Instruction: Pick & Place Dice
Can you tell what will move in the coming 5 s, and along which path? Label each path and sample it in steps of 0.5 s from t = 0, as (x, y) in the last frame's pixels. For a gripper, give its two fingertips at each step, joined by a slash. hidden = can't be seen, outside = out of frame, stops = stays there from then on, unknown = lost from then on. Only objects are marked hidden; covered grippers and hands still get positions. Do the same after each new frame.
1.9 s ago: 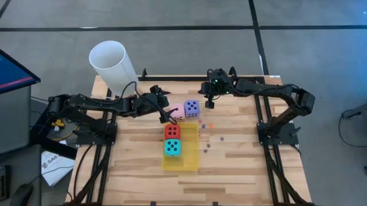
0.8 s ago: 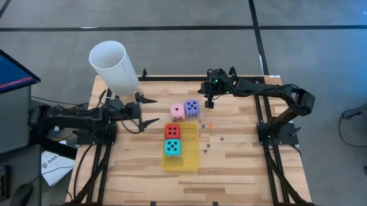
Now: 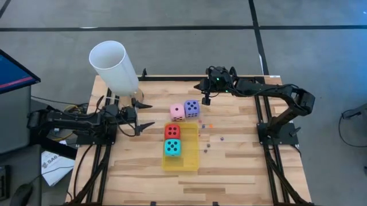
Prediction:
robot's right gripper: (194, 87)/(194, 87) (194, 87)/(194, 87) (194, 87)/(194, 87) (194, 90)/(194, 90) (189, 102)/(189, 102) (186, 101)/(186, 101) (190, 104)/(188, 99) (190, 109)/(187, 96) stops

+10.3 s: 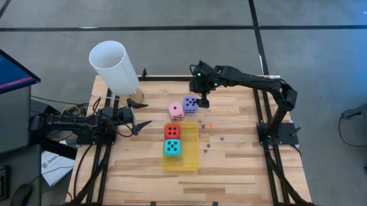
robot's right gripper: (194, 102)/(193, 88) (193, 104)/(194, 91) (191, 102)/(192, 89) (191, 102)/(191, 88) (189, 100)/(190, 86) (187, 99)/(187, 85) (186, 99)/(187, 85) (186, 99)/(186, 85) (184, 98)/(185, 83) (185, 100)/(186, 86) (183, 102)/(184, 88)

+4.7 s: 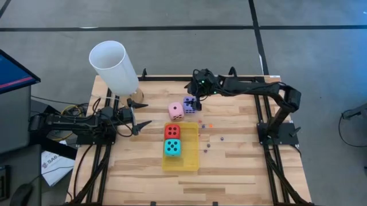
robot's right gripper: (184, 102)/(184, 88) (184, 101)/(185, 87) (184, 102)/(185, 88) (187, 107)/(188, 94) (189, 107)/(189, 95) (188, 107)/(188, 95) (188, 109)/(187, 96) (188, 109)/(187, 97) (188, 109)/(187, 97) (187, 107)/(186, 95) (187, 105)/(189, 94)

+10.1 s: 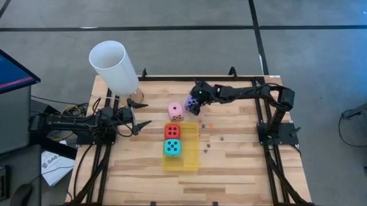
large purple die: (193, 104) (192, 105) (191, 106) (191, 106) (192, 106) (194, 107) (193, 107) (193, 105) (190, 101) (182, 106) (177, 117)
robot's right gripper: (189, 108)/(195, 97) (187, 109)/(192, 98) (186, 109)/(190, 98) (188, 110)/(193, 99) (190, 111)/(194, 100) (191, 112)/(195, 101) (189, 111)/(192, 99) (189, 108)/(191, 96) (187, 106)/(188, 92) (180, 114)/(179, 99) (175, 125)/(174, 109)

